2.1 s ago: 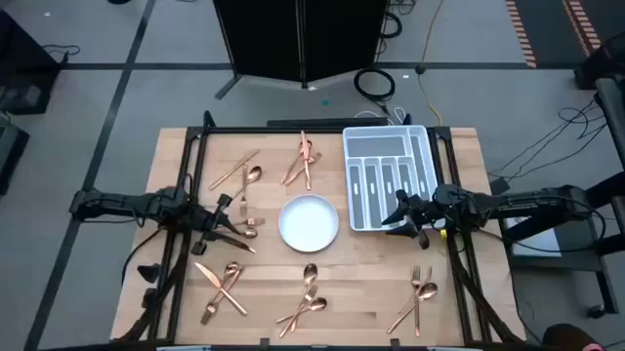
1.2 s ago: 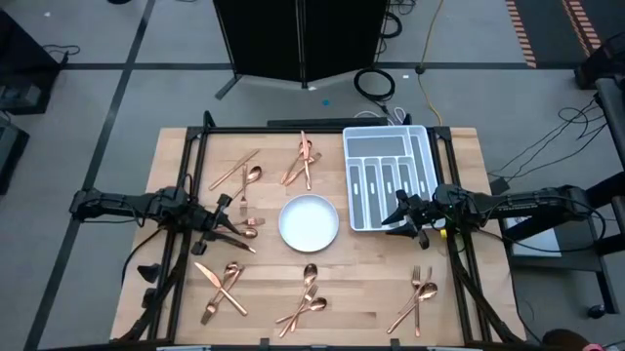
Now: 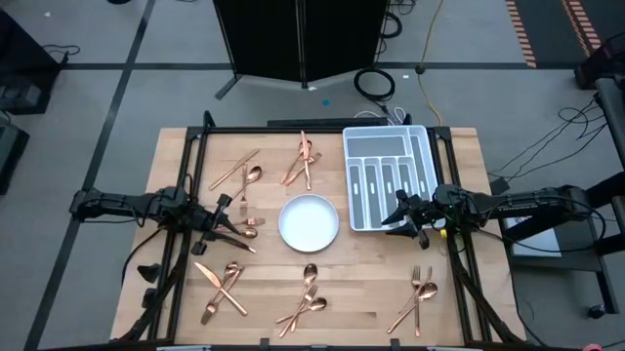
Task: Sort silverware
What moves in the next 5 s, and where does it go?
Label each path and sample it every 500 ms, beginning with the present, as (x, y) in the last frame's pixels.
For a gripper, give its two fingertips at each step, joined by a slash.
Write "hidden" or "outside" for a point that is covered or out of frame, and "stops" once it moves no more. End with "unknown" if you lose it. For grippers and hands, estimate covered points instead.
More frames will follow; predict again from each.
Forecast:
robot's left gripper: (240, 237)/(238, 242) (240, 237)/(238, 242) (231, 227)/(228, 233) (223, 220)/(219, 225) (228, 208)/(225, 213) (245, 206)/(242, 211) (273, 215)/(271, 220) (269, 189)/(271, 194) (244, 162)/(247, 166) (241, 153)/(247, 160) (240, 151)/(248, 159)
robot's right gripper: (385, 232)/(381, 224) (385, 232)/(381, 224) (383, 225)/(380, 218) (372, 205)/(371, 200) (359, 229)/(362, 224) (374, 262)/(380, 258) (376, 272)/(384, 267) (338, 230)/(344, 225) (311, 176)/(317, 173) (303, 170)/(310, 166) (303, 172)/(310, 169)

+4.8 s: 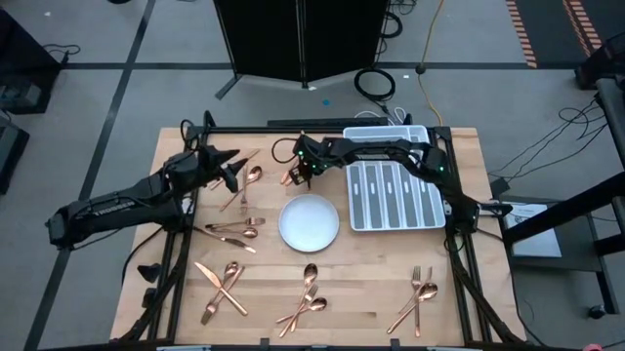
copper knife: (306, 159) (306, 159) (308, 159) (302, 152) (342, 167) (382, 181) (407, 192) stops
robot's right gripper: (303, 172)/(309, 169) (306, 171)/(312, 168) (310, 171)/(311, 171) (306, 160)/(307, 160) (360, 163)/(361, 162) (403, 189)/(405, 189) (411, 197)/(412, 197) (408, 197)/(414, 197) (387, 188)/(394, 187) (321, 187)/(325, 182) (317, 190)/(321, 185)

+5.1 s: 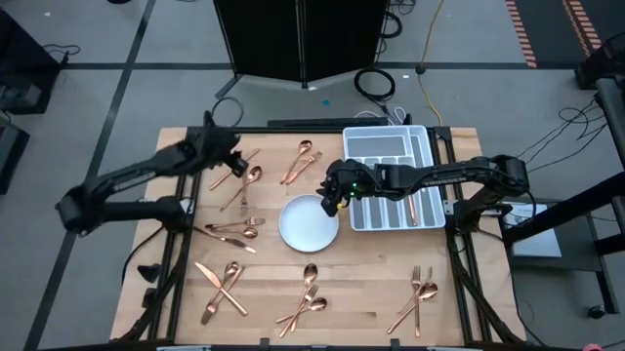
robot's left gripper: (232, 145)/(240, 151) (227, 159)/(234, 164) (229, 167)/(236, 173) (230, 168)/(236, 175) (232, 170)/(233, 171) (229, 167)/(230, 168) (234, 160)/(234, 161) (231, 164)/(232, 166) (232, 160)/(236, 165) (232, 164)/(236, 169) (235, 164)/(235, 165)

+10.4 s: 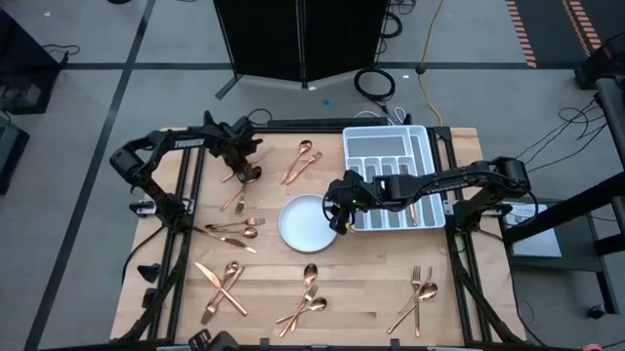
copper knife: (248, 164) (252, 161) (257, 160) (260, 159) (263, 162) (265, 164) stops
robot's left gripper: (241, 167)/(241, 167) (248, 162)/(248, 162) (254, 159)/(254, 159) (260, 159)/(260, 159) (277, 159)/(277, 159) (254, 151)/(254, 151) (242, 162)/(242, 164) (232, 168)/(234, 173) stops
robot's right gripper: (325, 207)/(327, 201) (325, 207)/(327, 200) (321, 197)/(324, 191) (321, 186)/(324, 180) (322, 180)/(325, 174) (322, 178)/(325, 172) (319, 178)/(322, 172) (319, 184)/(322, 178) stops

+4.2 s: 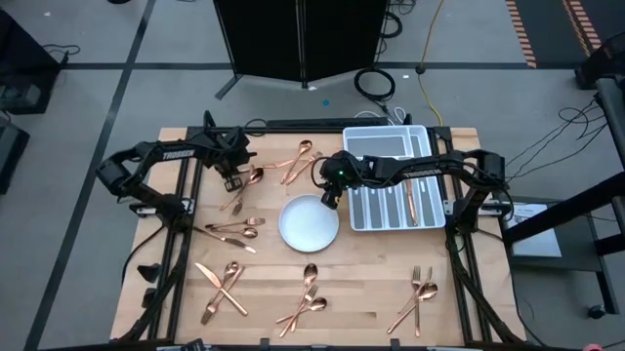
robot's right gripper: (319, 184)/(322, 178) (319, 184)/(322, 178) (319, 184)/(322, 178) (319, 184)/(322, 178) (314, 181)/(316, 175) (305, 179)/(307, 173) (280, 170)/(282, 165) (265, 167)/(267, 162) (263, 168)/(265, 163) (267, 160)/(269, 155) (275, 153)/(277, 149)

